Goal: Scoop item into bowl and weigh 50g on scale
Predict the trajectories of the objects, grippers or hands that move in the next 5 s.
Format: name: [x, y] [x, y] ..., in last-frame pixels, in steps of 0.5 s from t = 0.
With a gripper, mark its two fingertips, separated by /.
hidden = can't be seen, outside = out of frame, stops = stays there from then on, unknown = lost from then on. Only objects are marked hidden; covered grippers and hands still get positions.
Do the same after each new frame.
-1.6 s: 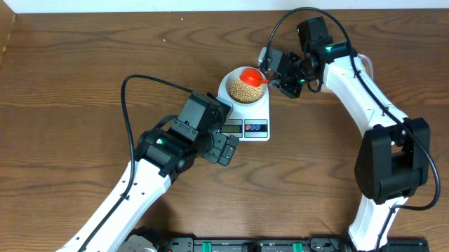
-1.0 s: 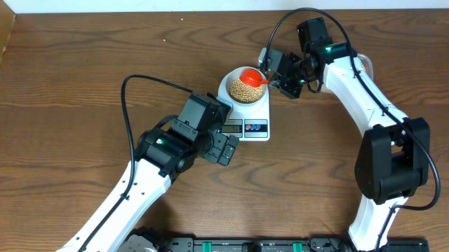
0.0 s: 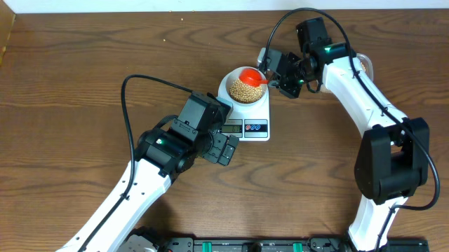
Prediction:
red measuring scoop: [255, 78] [254, 79] [253, 79] [253, 79] [249, 82] [246, 84] [247, 83] [250, 82] [251, 78] [254, 74] [254, 70]
robot's right gripper: [270, 83]/[270, 83] [269, 84]/[269, 84] [269, 84]/[269, 84] [268, 84]/[268, 84] [266, 86]/[266, 86] [261, 90]/[261, 90] [264, 89]/[264, 89] [266, 87]/[266, 87] [268, 83]/[268, 83] [271, 80]/[271, 80] [270, 79]/[270, 79]

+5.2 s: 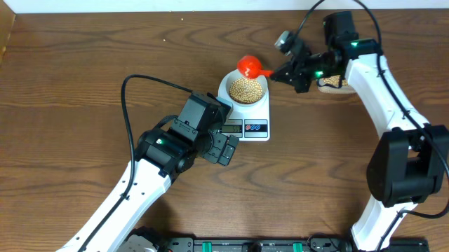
red measuring scoop: [255, 69] [275, 48] [302, 36] [336, 36] [352, 42] [362, 48] hidden hidden hidden [355, 54] [347, 57]
robot's right gripper: [273, 76]/[273, 76] [293, 59]/[293, 59] [316, 49]/[316, 49] [349, 52]/[349, 52] [366, 57]/[366, 57] [369, 63]/[369, 63] [354, 73]/[354, 73] [367, 77]/[367, 77] [370, 76]/[370, 76] [347, 61]/[347, 61] [347, 63]/[347, 63]

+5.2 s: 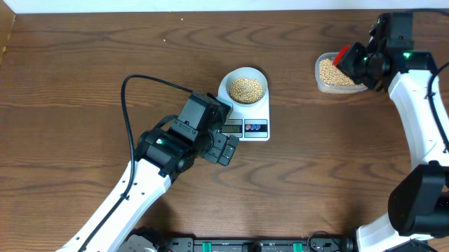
red measuring scoop: [346, 59] [343, 72] [342, 80] stops
robot's right gripper: [341, 67]/[341, 67] [334, 77]/[339, 84] [328, 70]/[344, 95] [337, 65]/[357, 90] [346, 61]/[375, 78] [346, 66]/[377, 78] [356, 58]/[390, 70] [354, 59]/[388, 69] [353, 60]/[389, 68] [360, 65]/[401, 67] [354, 100]/[398, 97]

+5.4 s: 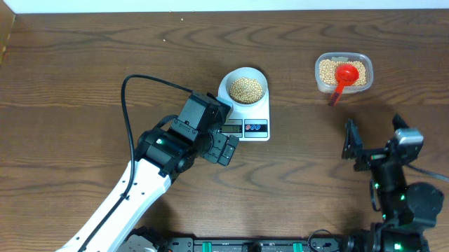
robot's left gripper: [201, 128]/[233, 144] [201, 128]/[233, 144] [201, 128]/[233, 144] [201, 128]/[233, 144] [201, 128]/[233, 144] [201, 125]/[233, 142] [191, 111]/[226, 126] [170, 128]/[207, 140] [158, 137]/[195, 146] [160, 141]/[196, 150] [161, 141]/[197, 151]
robot's right gripper: [348, 122]/[391, 117] [339, 137]/[381, 132] [342, 140]/[382, 139] stops

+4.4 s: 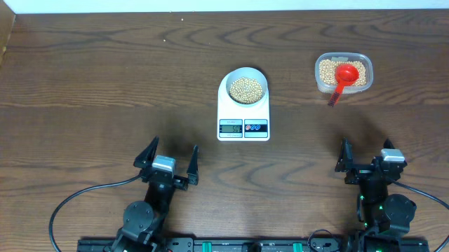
robot's left gripper: [159, 138]/[195, 147] [161, 141]/[197, 151] [160, 141]/[196, 151] [152, 141]/[189, 147] stops

